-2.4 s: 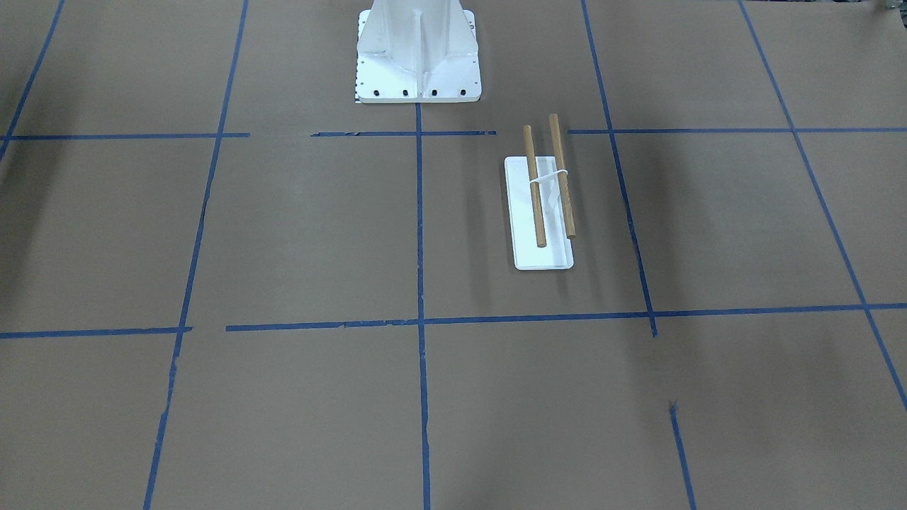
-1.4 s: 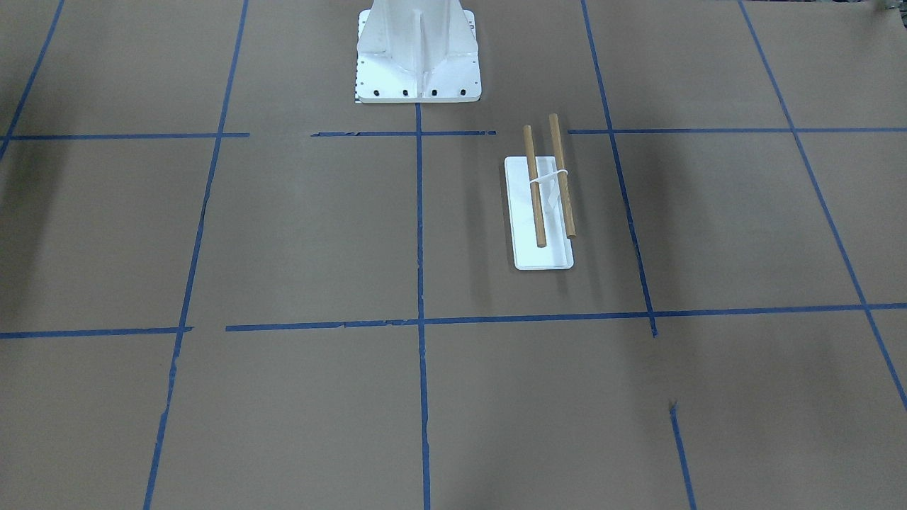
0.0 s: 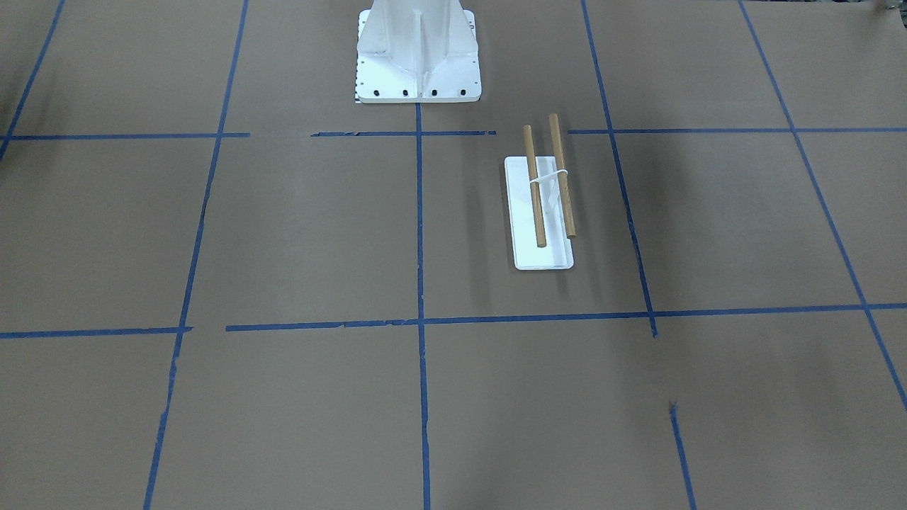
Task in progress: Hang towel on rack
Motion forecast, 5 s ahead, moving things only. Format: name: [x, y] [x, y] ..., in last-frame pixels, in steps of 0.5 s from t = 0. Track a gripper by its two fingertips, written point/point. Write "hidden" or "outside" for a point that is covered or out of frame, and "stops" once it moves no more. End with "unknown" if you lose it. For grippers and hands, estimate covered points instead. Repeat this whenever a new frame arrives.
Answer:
purple towel: hidden hidden hidden hidden hidden hidden [190, 260] [333, 211] [392, 176] [406, 166] [410, 162]
robot's left gripper: outside outside outside outside outside outside outside/[855, 235] [802, 248]/[761, 234] [668, 228]/[634, 217] [580, 203]/[547, 196] [536, 187]/[504, 179]
robot's right gripper: outside outside outside outside outside [38, 261]/[34, 263] [203, 235]/[199, 238] [335, 185]/[333, 188] [401, 148]/[400, 152] [412, 138]/[411, 142] [416, 135]/[415, 139]

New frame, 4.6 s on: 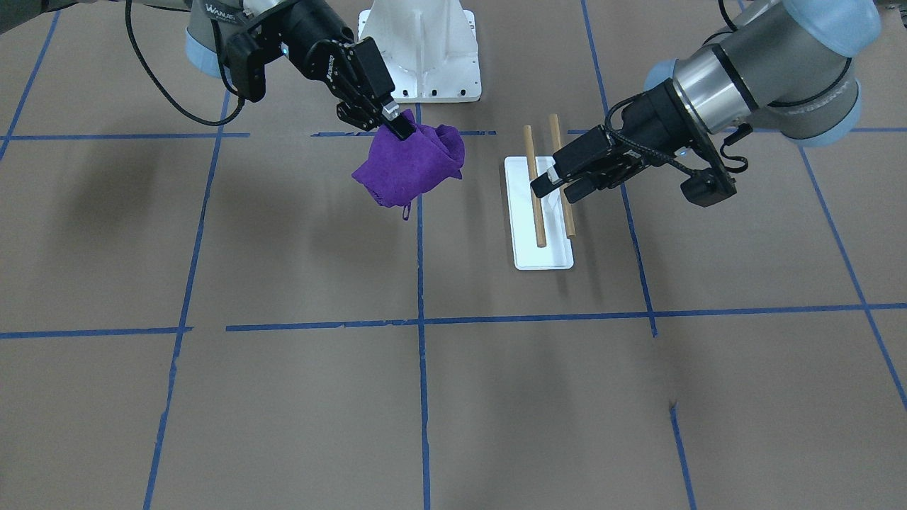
purple towel: [408, 164] [410, 161] [412, 157] [414, 153] [415, 148] [417, 145] [419, 141] [422, 133] [424, 127] stops
robot's left gripper: [567, 200]/[534, 193] [526, 183]/[495, 174] [498, 170]/[470, 163] [489, 165]/[461, 159] [484, 163]/[456, 156] [478, 160]/[451, 153] [475, 158]/[447, 150] [472, 157]/[445, 149] stops
robot's right gripper: [414, 137]/[412, 141] [417, 134]/[415, 138] [415, 130]/[415, 134] [416, 128]/[415, 132] [421, 122]/[420, 126] [423, 119]/[422, 123] [426, 118]/[425, 122] [430, 110]/[429, 115] [432, 99]/[431, 104] stops

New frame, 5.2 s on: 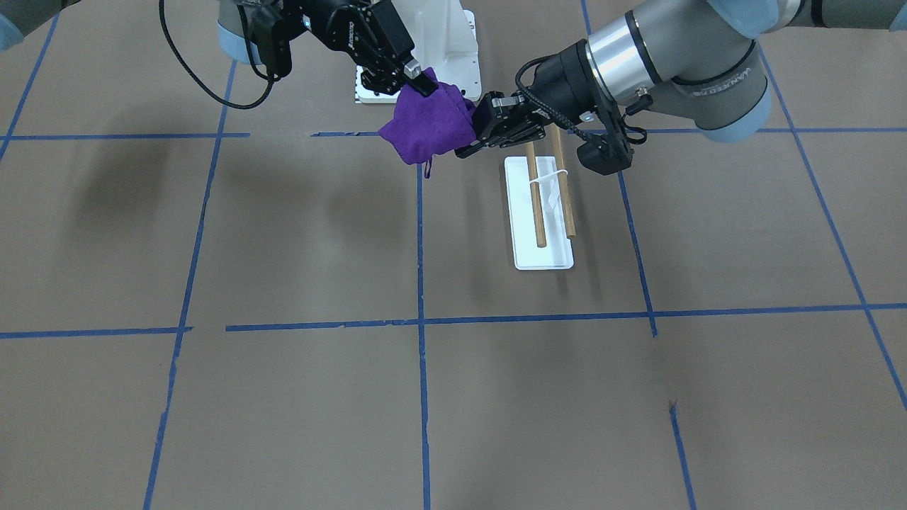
purple towel: [428, 122] [427, 124] [452, 185] [464, 221] [461, 219] [462, 206] [464, 189] [469, 165] [496, 160] [531, 163] [566, 165]
robot's left gripper: [459, 155]/[455, 154] [458, 153]/[458, 153] [460, 156]/[460, 156] [466, 159]/[465, 159] [459, 134]/[459, 134] [451, 111]/[450, 111] [467, 111]/[466, 111] [484, 98]/[484, 98] [548, 75]/[547, 75] [639, 89]/[638, 90] [683, 112]/[682, 112]
robot's right gripper: [436, 96]/[435, 100] [435, 95]/[433, 102] [430, 69]/[422, 107] [403, 64]/[388, 109] [339, 131]/[306, 163] [255, 192]/[205, 205] [173, 223]/[109, 223] [73, 226]/outside [18, 209]/outside outside outside

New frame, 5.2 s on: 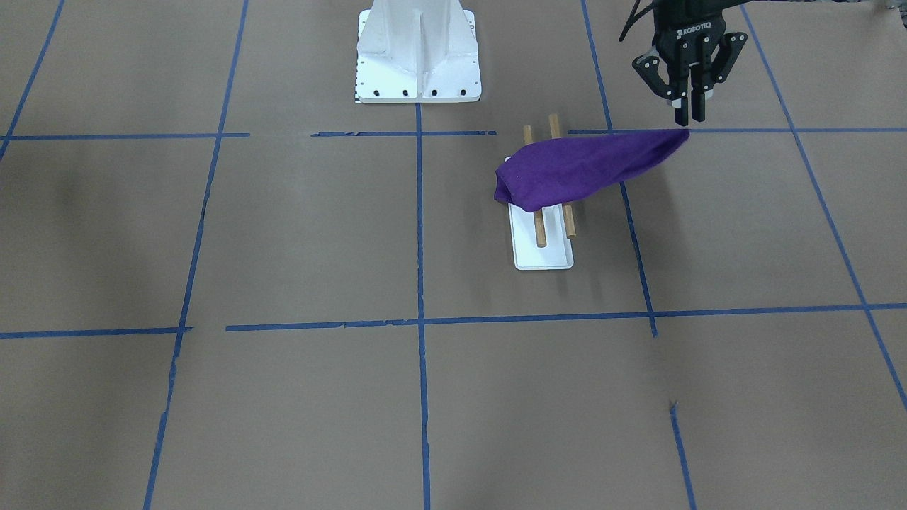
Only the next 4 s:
purple towel: [578, 166] [552, 174] [541, 177] stops
robot's left gripper: [687, 123]/[685, 124] [731, 119]/[676, 135] [791, 126]/[714, 138] outside/[848, 194] outside outside outside stops

